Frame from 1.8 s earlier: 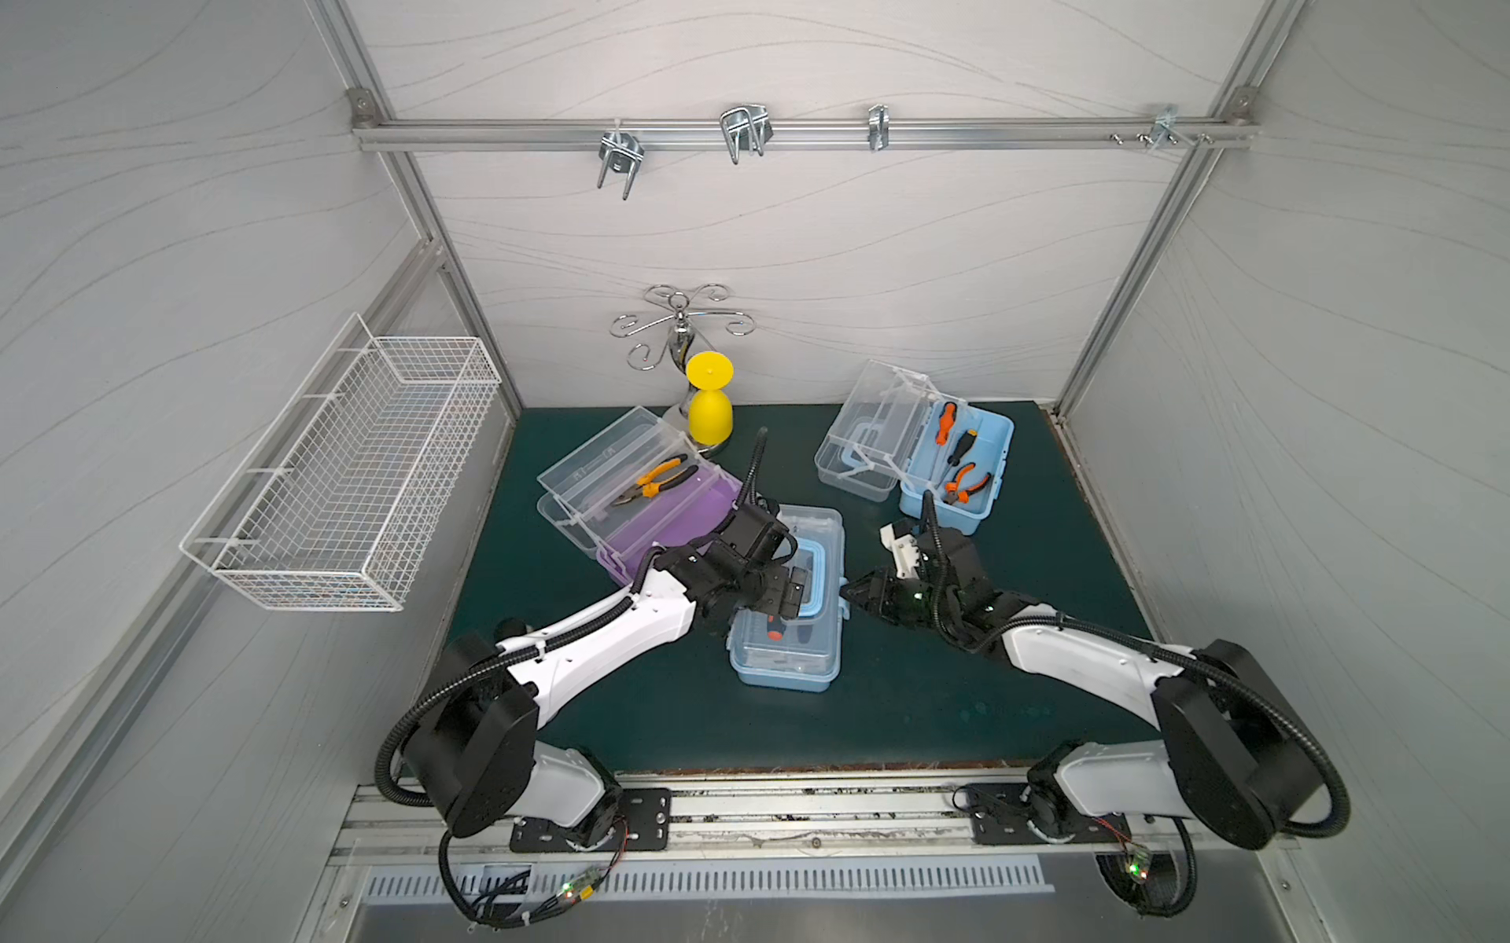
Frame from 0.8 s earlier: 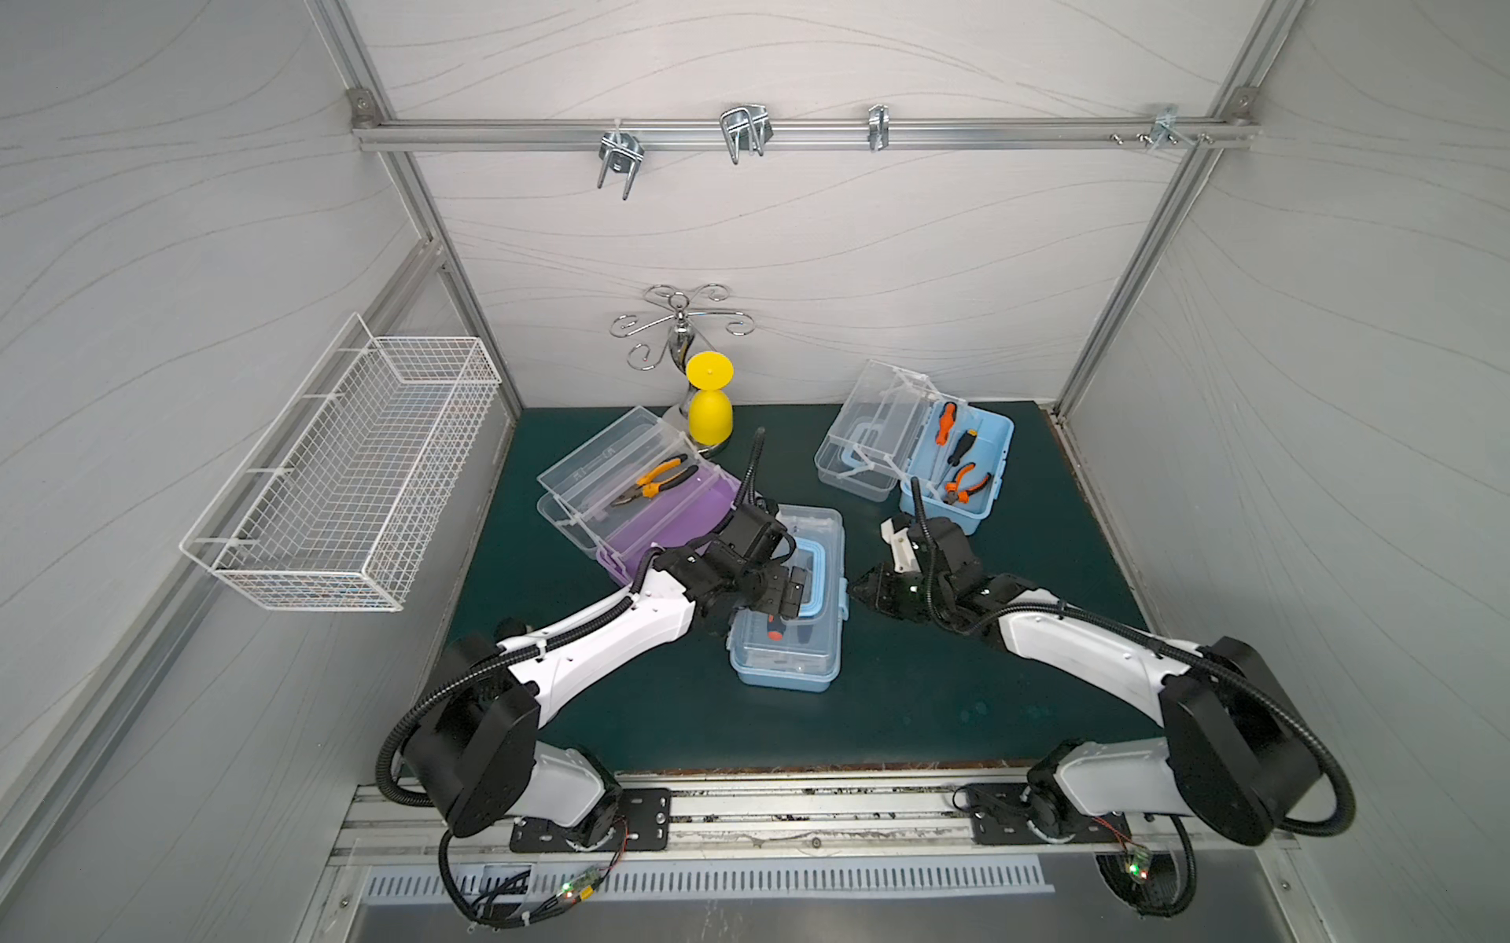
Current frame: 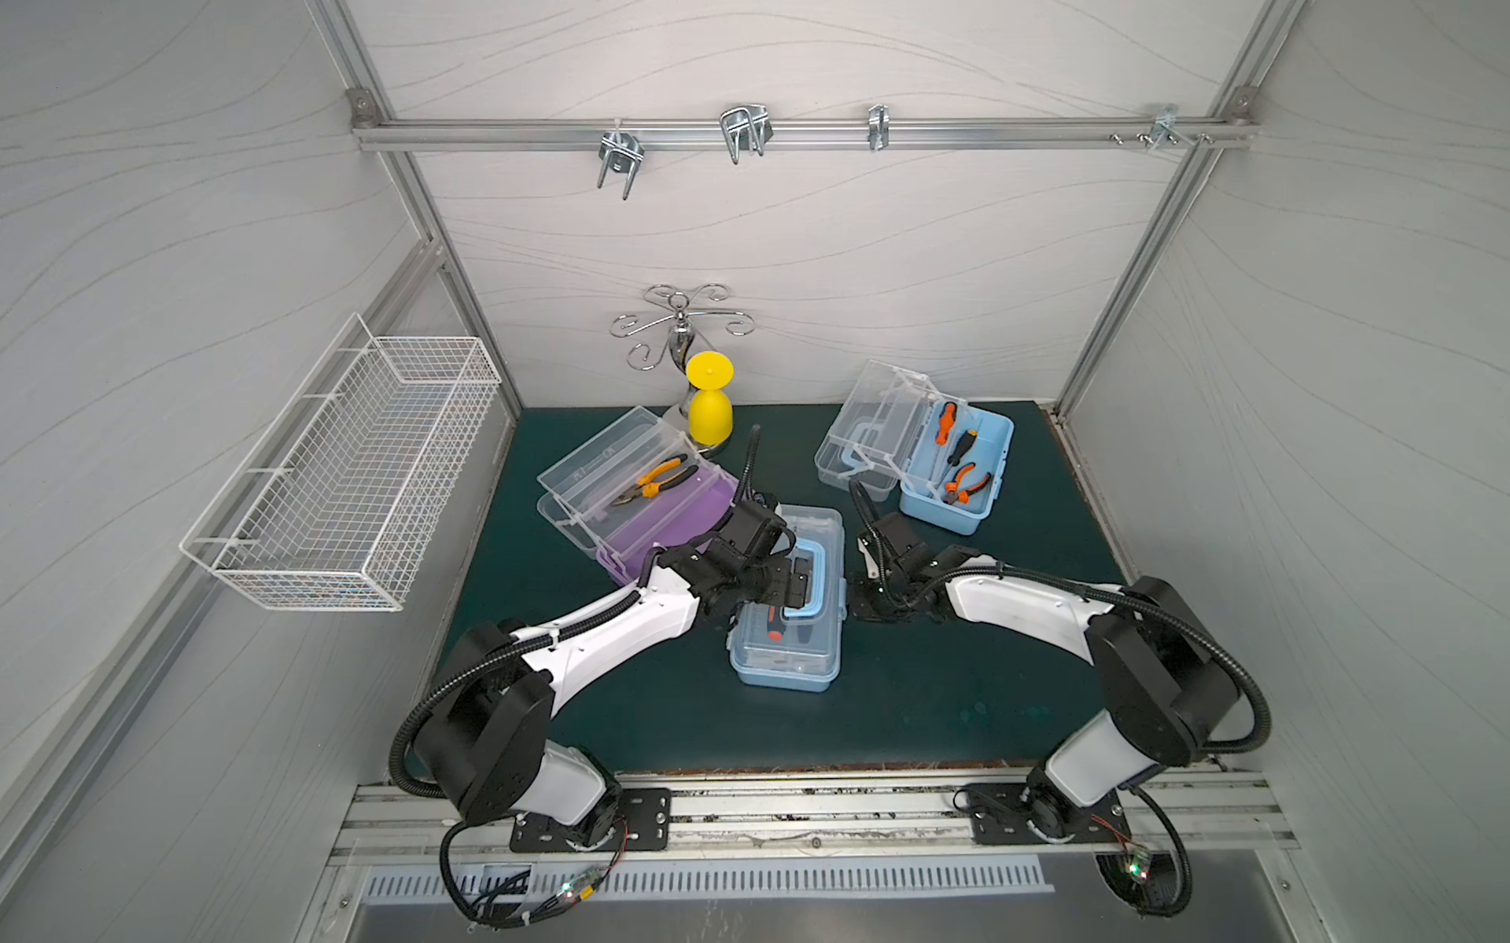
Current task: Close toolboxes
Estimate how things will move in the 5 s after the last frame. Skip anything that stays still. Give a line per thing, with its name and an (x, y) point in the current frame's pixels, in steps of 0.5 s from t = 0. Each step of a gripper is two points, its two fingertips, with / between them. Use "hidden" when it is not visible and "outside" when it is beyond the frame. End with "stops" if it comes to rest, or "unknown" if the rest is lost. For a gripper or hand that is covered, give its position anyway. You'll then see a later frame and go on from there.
blue toolbox with clear lid: (790, 599) (791, 599) (801, 601) (814, 604) (814, 604) (813, 602) (814, 601) (845, 597) (908, 592) (969, 592) (1019, 580)
left gripper: (805, 601)/(809, 568) (807, 596)/(809, 563) (817, 599)/(820, 565) (812, 597)/(817, 561) (767, 588)/(770, 551) (747, 591)/(750, 553) stops
right gripper: (847, 615)/(847, 596) (851, 618)/(851, 599) (860, 595)/(858, 576) (847, 587)/(842, 568) (816, 593)/(808, 571) (784, 595)/(775, 564) (769, 596)/(759, 558) (797, 586)/(787, 548) (861, 568)/(859, 530) (926, 551)/(933, 515) (979, 530)/(991, 497)

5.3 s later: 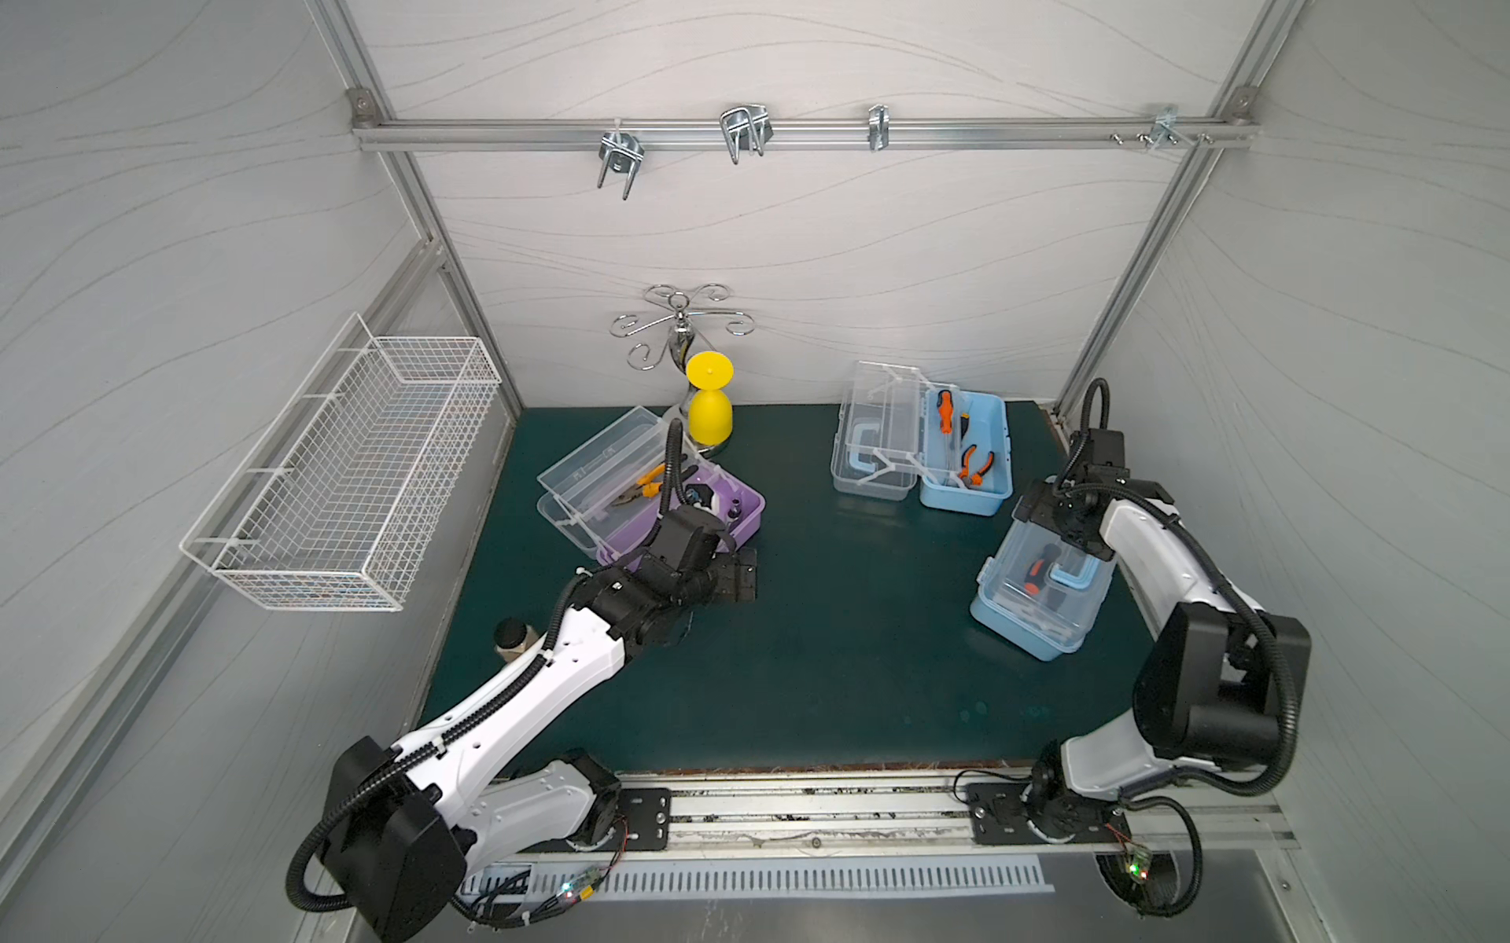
blue toolbox with clear lid: (922, 441) (922, 441) (922, 441) (922, 441) (914, 442) (895, 446) (878, 459) (864, 493) (854, 520) (852, 547) (847, 568)
right gripper: (1012, 516)/(1026, 486) (1003, 512)/(1017, 479) (965, 493)/(974, 460) (950, 475)/(959, 445) (936, 473)/(944, 442) (918, 476)/(924, 446) (903, 490)/(907, 459) (895, 526)/(895, 493) (882, 558)/(885, 524) (881, 593)/(883, 557) (884, 615)/(886, 581)

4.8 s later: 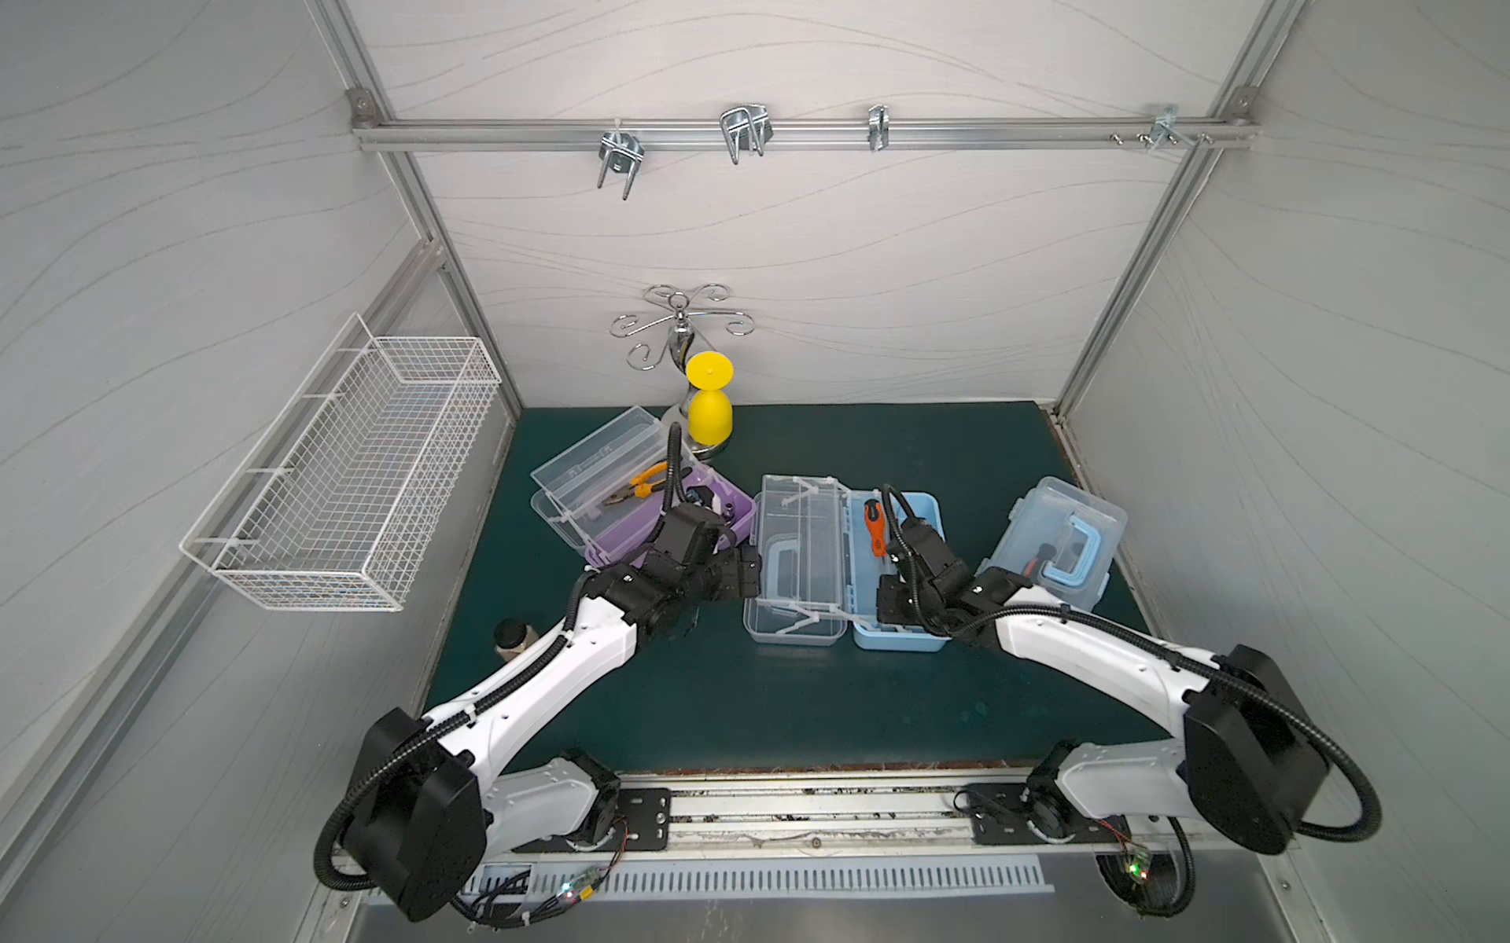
left gripper: (757, 592)/(760, 552) (764, 590)/(767, 551) (770, 588)/(774, 550) (786, 580)/(794, 545) (816, 580)/(826, 547) (833, 583)/(844, 550) (806, 570)/(816, 537) (795, 561)/(804, 530) (808, 570)/(816, 539) (815, 574)/(820, 544) (820, 577)/(825, 546)
right gripper: (878, 618)/(880, 582) (895, 609)/(899, 577) (913, 601)/(917, 572) (905, 603)/(908, 579) (894, 604)/(897, 584) stops

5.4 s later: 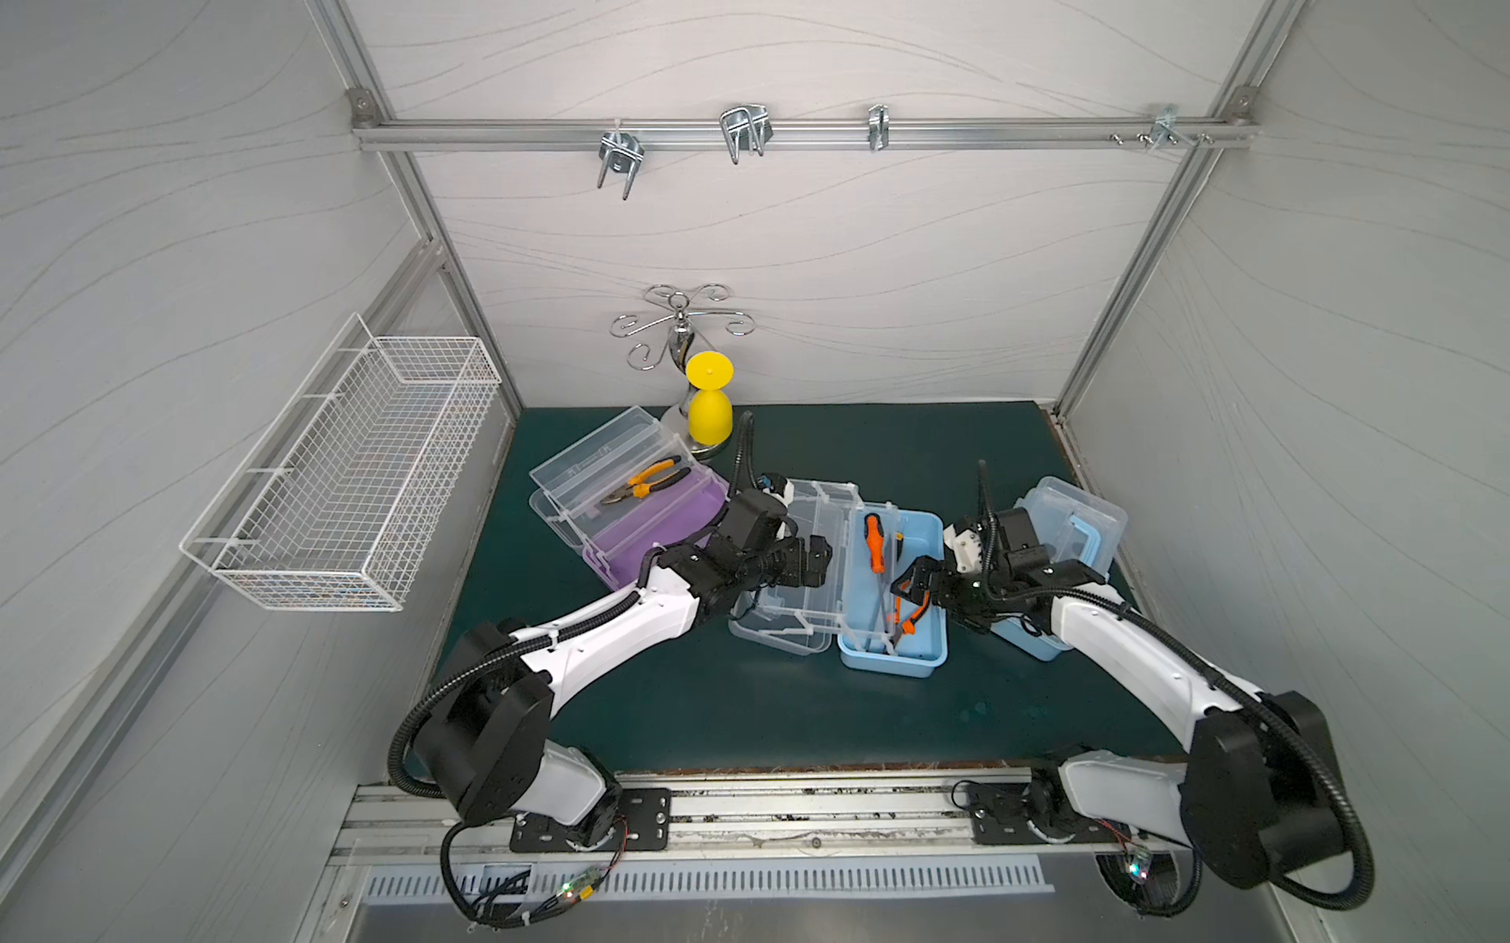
blue toolbox with clear lid: (842, 578) (842, 576) (842, 575) (845, 571) (847, 570) (830, 570) (807, 568) (814, 578) (812, 578) (798, 576) (783, 575)
left gripper: (823, 580)/(830, 547) (830, 586)/(839, 551) (832, 578)/(845, 541) (803, 566)/(816, 527) (788, 565)/(799, 528) (789, 570)/(801, 534) (788, 573)/(800, 535) stops
right gripper: (894, 594)/(897, 578) (888, 594)/(892, 578) (890, 596)/(893, 579) (895, 598)/(897, 580) (895, 603)/(898, 581) (878, 603)/(879, 577) (861, 596)/(861, 566) (890, 592)/(892, 568) (868, 604)/(868, 578) (849, 616)/(851, 593) (830, 629)/(833, 608)

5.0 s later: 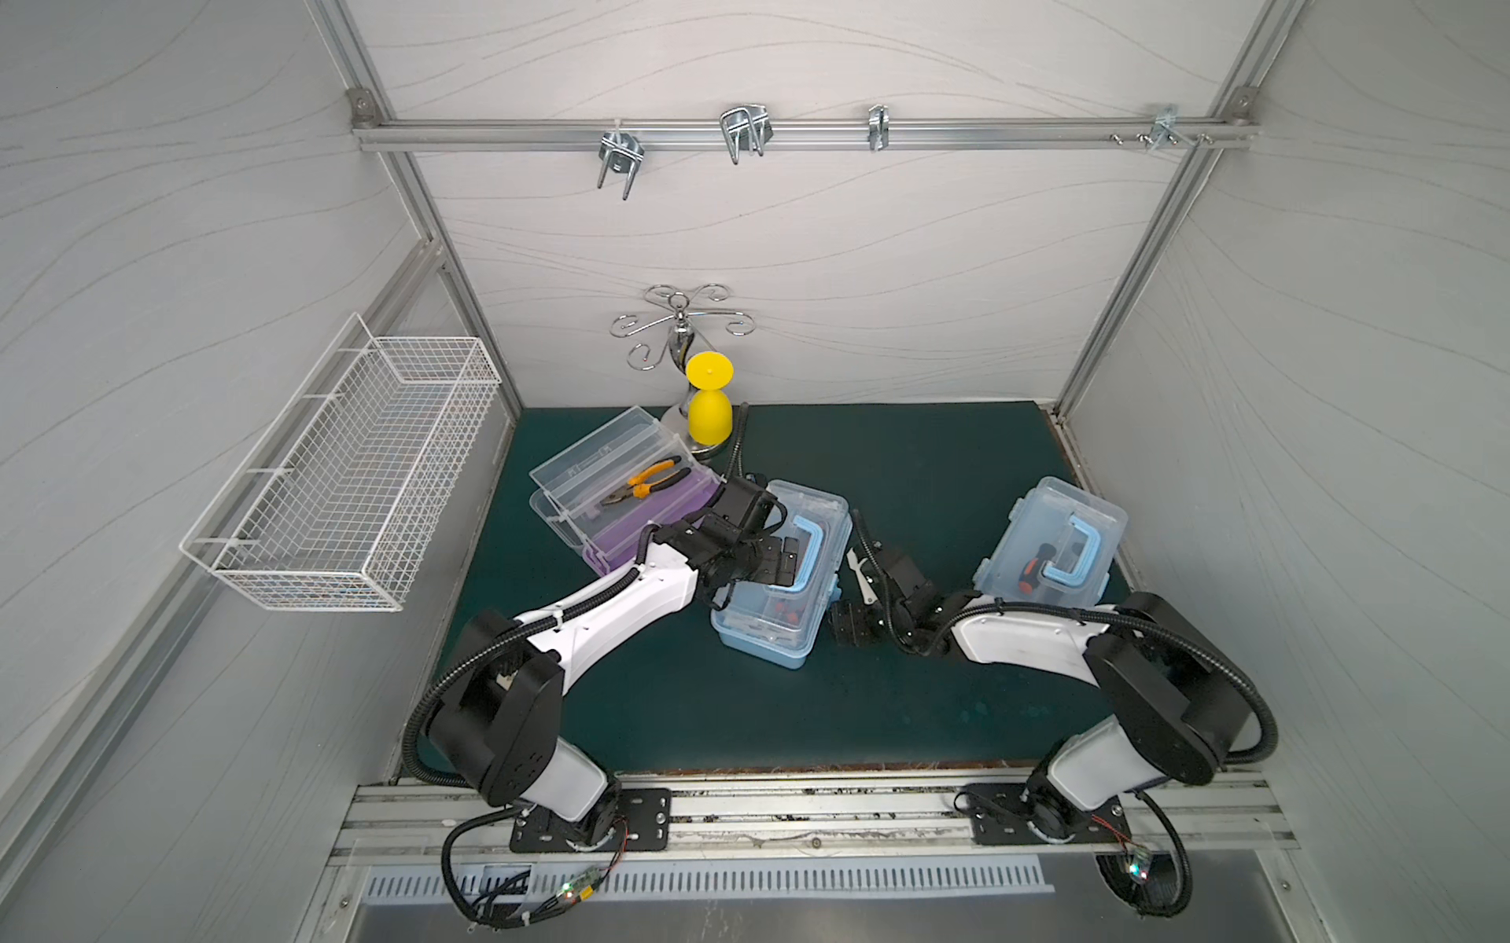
right gripper: (830, 629)/(833, 608) (823, 622)/(826, 599) (835, 611)/(836, 588) (846, 594)/(847, 574) (849, 584)/(851, 568) (838, 582)/(840, 572) (827, 573)/(830, 565) stops

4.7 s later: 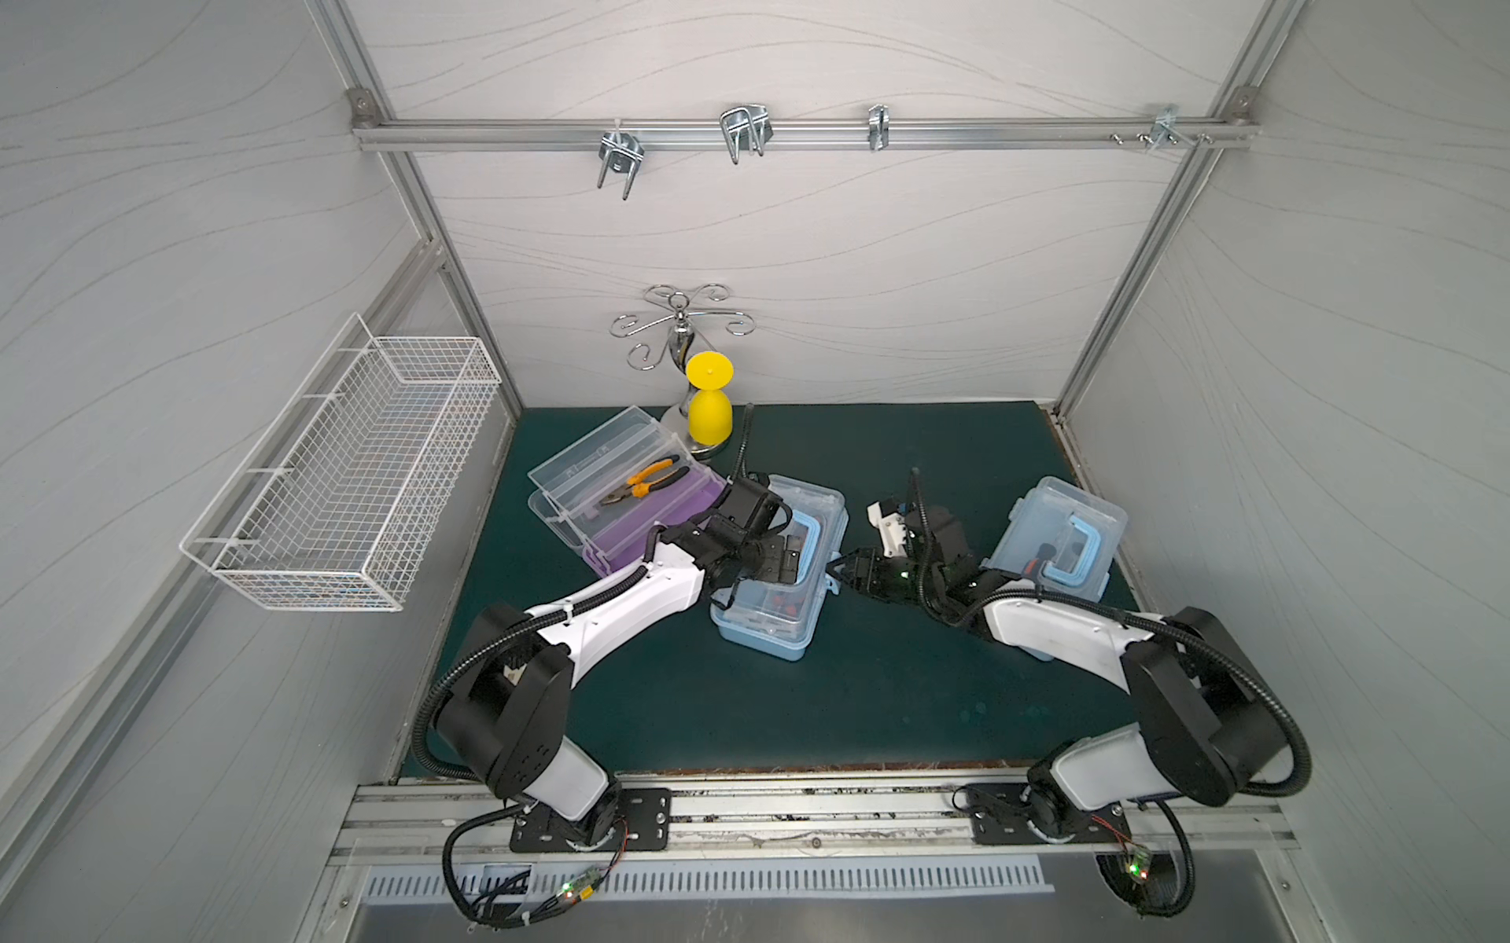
left gripper: (795, 580)/(802, 542) (795, 580)/(802, 542) (795, 580)/(802, 542) (795, 578)/(802, 540) (797, 576)/(804, 538) (799, 572)/(806, 534) (805, 566)/(809, 530) (812, 571)/(819, 533) (800, 561)/(805, 523) (770, 561)/(774, 521) (753, 571)/(755, 530)
right gripper: (826, 571)/(828, 563) (826, 575)/(828, 568) (826, 573)/(828, 566) (842, 579)/(842, 566) (841, 592)/(841, 575) (837, 598)/(837, 579) (840, 596)/(840, 578) (856, 587)/(856, 568) (840, 587)/(838, 568) (817, 563)/(810, 535) (812, 542)/(805, 507)

